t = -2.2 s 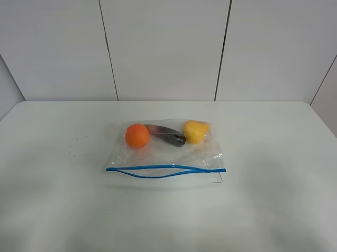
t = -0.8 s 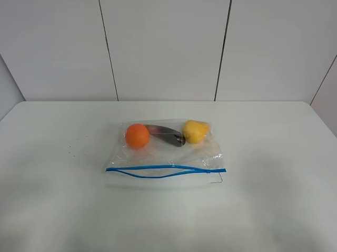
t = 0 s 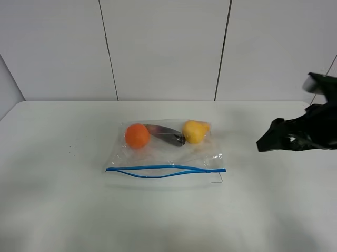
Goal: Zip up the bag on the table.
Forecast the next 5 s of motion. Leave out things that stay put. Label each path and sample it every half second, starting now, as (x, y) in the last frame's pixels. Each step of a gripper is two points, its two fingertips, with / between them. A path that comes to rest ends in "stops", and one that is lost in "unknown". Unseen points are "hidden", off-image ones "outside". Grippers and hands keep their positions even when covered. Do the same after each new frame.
right gripper: (258, 146)/(274, 147) (230, 151)/(241, 161) (223, 150)/(231, 163) (216, 150)/(224, 163) (208, 150)/(217, 163) (201, 149)/(210, 162) (200, 150)/(210, 162) (202, 153)/(209, 160) (205, 156)/(209, 160) (206, 158)/(209, 162) (207, 159)/(210, 163)

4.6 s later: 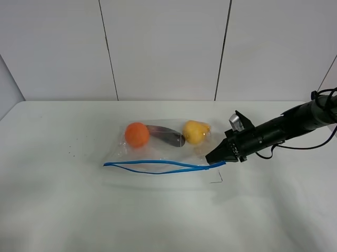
clear zip bag of produce with blue zipper: (165, 146) (166, 147) (167, 142) (170, 137) (172, 135) (171, 136) (169, 137) (168, 138) (168, 138) (168, 135) (167, 134)
left gripper: outside outside outside outside outside outside outside outside (51, 74)/(76, 85) (146, 97)/(164, 103) (195, 124)/(209, 129)
right gripper: (206, 159)/(210, 162) (207, 160)/(210, 163) (207, 151)/(211, 155) (210, 141)/(212, 145) (211, 137)/(213, 142) (209, 137)/(212, 142) (205, 140)/(208, 145) (203, 142)/(205, 146) (202, 141)/(205, 146) (200, 137)/(203, 143) (200, 136)/(202, 141)

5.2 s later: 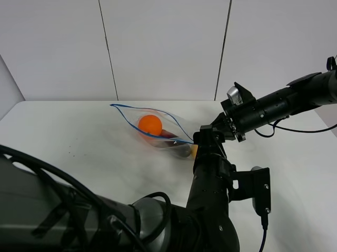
clear zip bag of produce with blue zipper: (167, 134) (167, 134) (167, 134) (167, 134) (167, 134) (167, 134) (167, 134) (166, 136) (163, 139) (162, 140) (161, 141)
left gripper: (204, 127)/(217, 132) (193, 117)/(205, 128) (192, 116)/(198, 120) (193, 116)/(197, 117) (193, 116)/(197, 117) (194, 118)/(198, 118) (194, 119)/(198, 119) (182, 120)/(186, 120) (144, 112)/(147, 112) (111, 108)/(114, 108) (92, 103)/(96, 102)

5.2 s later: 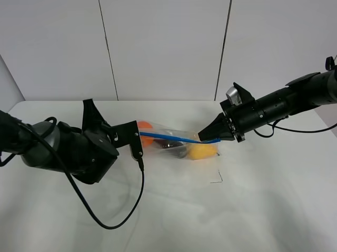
left gripper: (86, 100)/(90, 100) (81, 99)/(88, 102) (72, 97)/(85, 105) (69, 98)/(82, 103) (64, 101)/(76, 101) (62, 119)/(74, 114) (46, 131)/(55, 124) (10, 130)/(14, 126) (12, 141)/(16, 137) outside outside

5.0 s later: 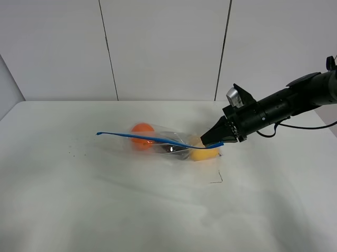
clear zip bag of produce with blue zipper: (162, 143) (162, 143) (162, 143) (162, 143) (162, 143) (162, 143) (162, 143) (162, 144) (161, 146) (162, 162) (162, 167)
right gripper: (201, 139)/(204, 144) (201, 139)/(204, 144) (201, 139)/(204, 144) (201, 139)/(204, 144) (201, 139)/(204, 144) (201, 139)/(204, 144) (199, 137)/(206, 146) (196, 133)/(210, 146) (201, 129)/(217, 139) (214, 132)/(236, 137) (249, 127)/(269, 129)

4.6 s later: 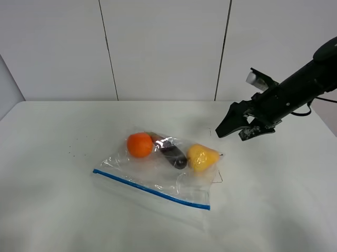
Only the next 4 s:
right gripper: (217, 133)/(241, 137) (257, 126)/(276, 128) (291, 133)/(301, 136) (306, 151)/(309, 157) outside outside outside outside outside

